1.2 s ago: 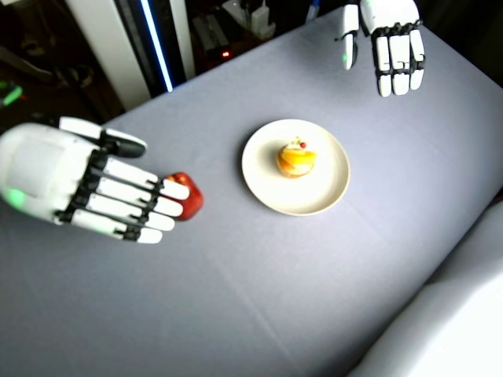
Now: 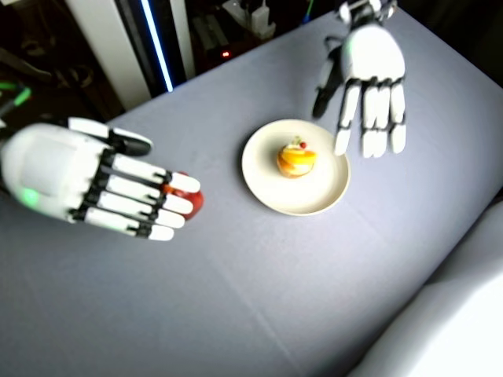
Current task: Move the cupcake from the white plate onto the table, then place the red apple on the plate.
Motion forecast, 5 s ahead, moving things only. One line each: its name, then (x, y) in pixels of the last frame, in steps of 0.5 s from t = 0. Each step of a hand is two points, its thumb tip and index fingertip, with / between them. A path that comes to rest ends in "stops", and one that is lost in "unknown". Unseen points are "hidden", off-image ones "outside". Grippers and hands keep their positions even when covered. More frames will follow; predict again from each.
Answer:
orange frosted cupcake: (296, 159) (296, 159) (295, 157) (304, 148) (336, 118) (359, 94) (355, 98) stops
left robot hand: (150, 146)/(198, 186) (151, 142)/(197, 186) (153, 142)/(199, 184) (153, 143)/(199, 185) (154, 145)/(200, 187) (154, 146)/(201, 186) (153, 146)/(199, 187) (150, 146)/(199, 185) (158, 160)/(214, 191) (186, 169)/(242, 191) (232, 156)/(276, 172)
right robot hand: (317, 116)/(340, 153) (287, 133)/(311, 181) (288, 139)/(302, 178) (301, 134)/(311, 164) (331, 106)/(343, 134) (350, 84)/(365, 110) (338, 94)/(368, 120) (331, 89)/(378, 115) (326, 73)/(384, 87) (323, 61)/(386, 63) (323, 58)/(385, 57)

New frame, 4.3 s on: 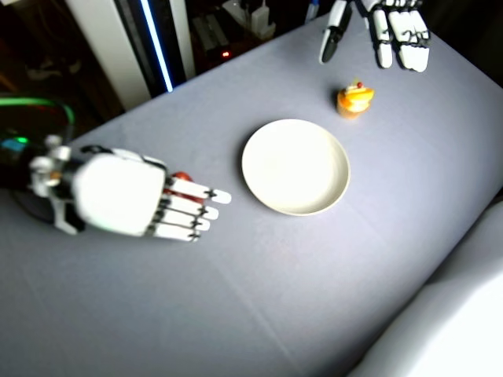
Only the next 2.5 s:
red apple: (182, 196) hidden hidden hidden (298, 156) (298, 156)
left robot hand: (167, 174)/(229, 199) (214, 161)/(263, 179) (260, 149)/(297, 160) (297, 138)/(327, 144) (299, 135)/(346, 140) (256, 127)/(328, 139)
right robot hand: (324, 62)/(386, 66) (323, 59)/(385, 59) (322, 56)/(385, 53) (321, 53)/(385, 47) (320, 52)/(387, 47) (322, 51)/(390, 45)

